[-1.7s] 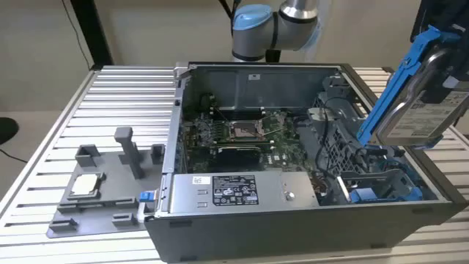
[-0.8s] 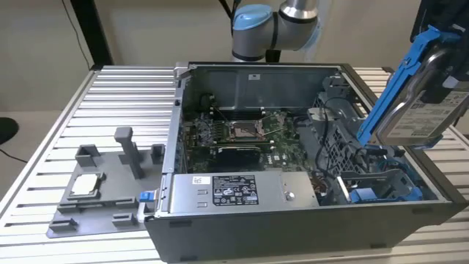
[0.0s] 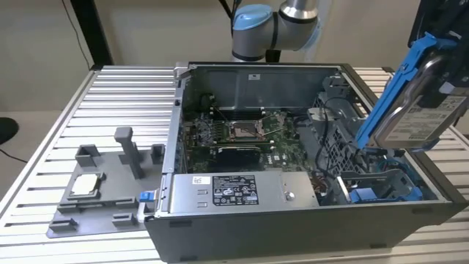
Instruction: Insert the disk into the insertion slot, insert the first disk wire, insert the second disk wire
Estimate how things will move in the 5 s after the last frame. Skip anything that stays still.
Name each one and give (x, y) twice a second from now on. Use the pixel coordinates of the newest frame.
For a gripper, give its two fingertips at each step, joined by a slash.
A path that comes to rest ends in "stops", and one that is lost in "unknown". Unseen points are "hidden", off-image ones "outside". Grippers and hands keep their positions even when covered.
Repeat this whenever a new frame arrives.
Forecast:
hard disk in blue caddy: (428, 98) (426, 103) (424, 108) (422, 111) (421, 114) (418, 119) (415, 123) (413, 128) (412, 133) (409, 136) (407, 140)
gripper: (418, 95)/(418, 95) (416, 101)/(416, 101) (415, 107)/(415, 107) (413, 113)/(413, 113) (412, 113)/(412, 113) (409, 117)/(409, 117) (406, 121)/(406, 121) (406, 126)/(406, 126) (404, 132)/(404, 132) (401, 136)/(401, 136) (399, 140)/(399, 140)

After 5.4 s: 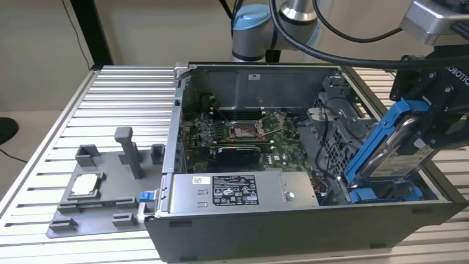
hard disk in blue caddy: (405, 142) (403, 144) (402, 146) (401, 148) (399, 150) (398, 152) (396, 154) (387, 166) (372, 184) stops
gripper: (398, 142)/(398, 142) (397, 144)/(397, 144) (395, 146)/(395, 146) (394, 147)/(394, 147) (393, 148)/(393, 148) (390, 152)/(390, 152) (388, 156)/(388, 156) (378, 128)/(411, 176) (378, 129)/(411, 176) (380, 129)/(412, 176) (382, 126)/(414, 173)

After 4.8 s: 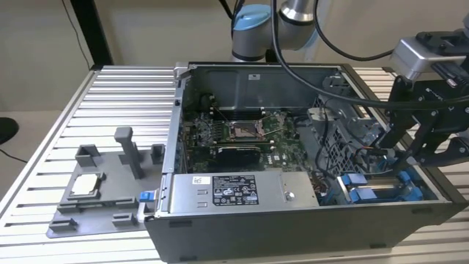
gripper: (382, 128)/(414, 175) (382, 124)/(412, 171) (381, 127)/(408, 174) (379, 127)/(405, 173) (377, 124)/(401, 170) (375, 122)/(396, 168) stops

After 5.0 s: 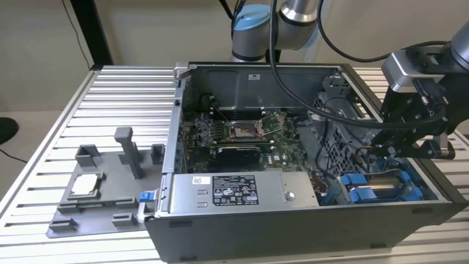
black disk connector with colored wires: (372, 152) (372, 151) (372, 151) (373, 153) (375, 157) (377, 161) (377, 164) stops
gripper: (374, 121)/(395, 167) (374, 121)/(395, 167) (379, 147)/(379, 147) (380, 149)/(380, 149) (384, 155)/(384, 155) (386, 159)/(386, 159) (386, 162)/(386, 162) (388, 165)/(388, 165) (388, 163)/(388, 163) (390, 164)/(390, 164) (390, 167)/(390, 167)

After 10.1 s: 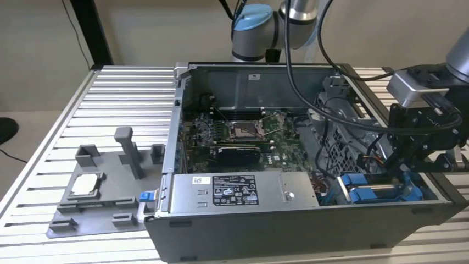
gripper: (391, 169)/(391, 169) (391, 169)/(391, 169) (391, 170)/(391, 170) (390, 171)/(390, 171) (390, 171)/(390, 171) (380, 146)/(412, 188) (383, 143)/(415, 185) (384, 140)/(416, 182) (385, 135)/(418, 177) (386, 132)/(420, 174) (389, 132)/(423, 174)

